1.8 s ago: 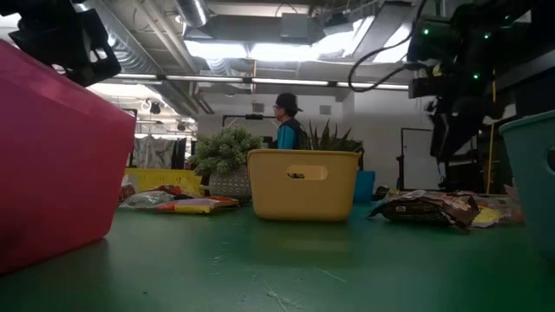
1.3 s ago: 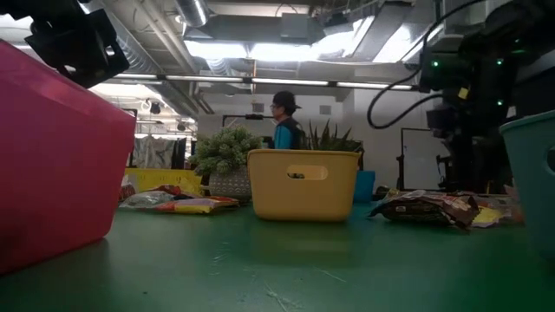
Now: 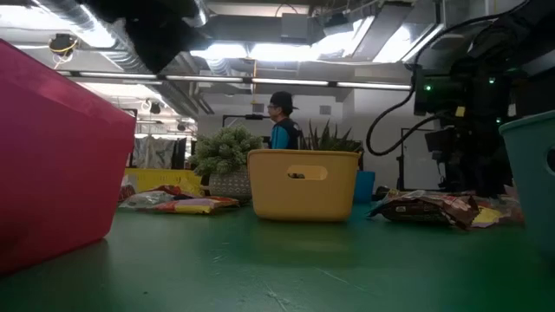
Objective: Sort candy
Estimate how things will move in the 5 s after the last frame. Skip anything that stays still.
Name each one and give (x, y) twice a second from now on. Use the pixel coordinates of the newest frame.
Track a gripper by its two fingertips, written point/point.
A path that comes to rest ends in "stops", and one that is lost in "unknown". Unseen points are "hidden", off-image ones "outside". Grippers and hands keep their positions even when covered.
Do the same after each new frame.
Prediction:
small reddish-brown candy packet: (491, 202) (444, 150) (394, 81) (380, 33) (380, 36) (376, 12) (353, 6) (350, 5) (349, 5) stops
robot's left gripper: (213, 42)/(203, 14) (254, 19)/(250, 1) outside outside outside outside outside outside (335, 1)/outside (334, 3)/(330, 1) outside
robot's right gripper: (481, 210)/(474, 209) (452, 171)/(446, 172) (382, 74)/(378, 82) (372, 14)/(366, 26) (379, 38)/(376, 55) outside/(364, 20) outside/(336, 12) outside/(335, 10) outside/(328, 11) outside/(328, 13) outside/(344, 3)

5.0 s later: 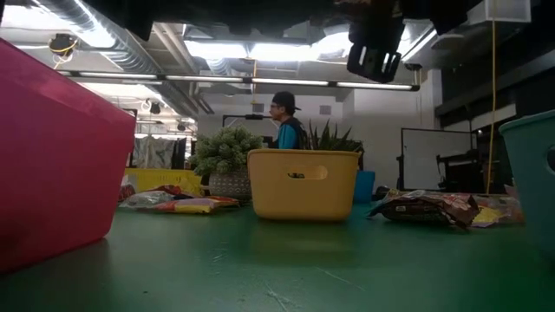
robot's left gripper: outside outside outside outside outside outside (62, 29)/outside (251, 16)/outside (258, 26)/outside stops
robot's right gripper: outside/(344, 3) outside/(382, 2) (449, 34)/(424, 78) (431, 61)/(410, 96) (442, 73)/(421, 105) (443, 78)/(424, 109) (457, 90)/(441, 115) (420, 138)/(417, 139) (433, 180)/(429, 174) (440, 211)/(437, 205) (446, 220)/(442, 215)

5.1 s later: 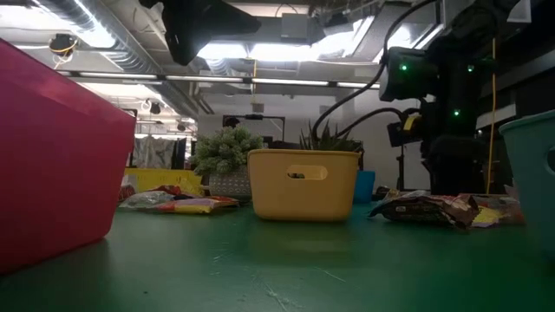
pale grey candy bar: hidden hidden (438, 180) (479, 105) hidden hidden hidden hidden hidden hidden hidden
robot's left gripper: (258, 25)/outside (270, 43)/(273, 15) (277, 56)/(281, 35) stops
robot's right gripper: (446, 220)/(443, 216) (446, 219)/(443, 217) (437, 191)/(435, 191) (447, 104)/(439, 117) outside outside outside outside outside outside outside

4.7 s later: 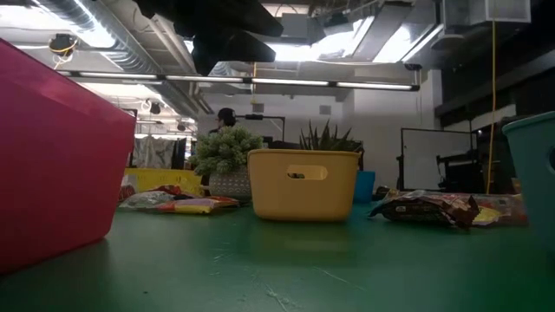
robot's left gripper: (275, 55)/(279, 34) (275, 55)/(279, 34) (275, 55)/(279, 34) (275, 55)/(279, 33) (275, 55)/(279, 33) (275, 55)/(279, 34) (266, 53)/(269, 32) (166, 117)/(171, 108) (128, 144)/(136, 144) (121, 169)/(129, 173) (115, 189)/(125, 195)

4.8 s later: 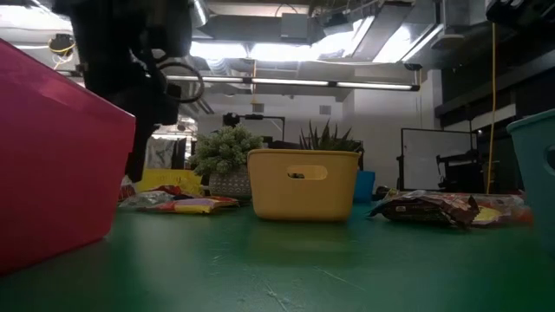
white and red candy bag: (121, 190) (118, 193) (115, 197) (113, 197) (111, 166) (90, 71) hidden hidden hidden hidden hidden
robot's left gripper: (125, 177)/(136, 182) (114, 193)/(122, 198) (117, 195)/(118, 196) (114, 196)/(114, 196) (139, 171)/(139, 171) (134, 55)/(134, 55) outside outside outside (55, 60)/(46, 26) (60, 61)/(52, 28)
robot's right gripper: outside outside outside outside/(527, 6) (460, 48)/(428, 84) (435, 90)/(413, 106) (433, 91)/(411, 106) (433, 91)/(412, 106) (433, 91)/(412, 106) (485, 116)/(467, 125) outside

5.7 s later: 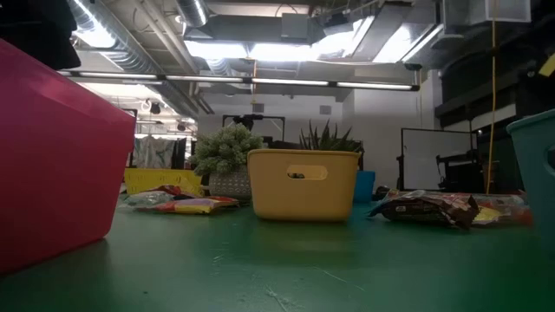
robot's left gripper: (72, 62)/(66, 31) (74, 62)/(68, 31) (79, 62)/(74, 32) (80, 62)/(75, 33) (81, 62)/(76, 33) (84, 62)/(80, 33) (94, 62)/(87, 35) (112, 61)/(105, 38) (113, 62)/(107, 39) (144, 61)/(144, 43) (172, 131)/(170, 127)

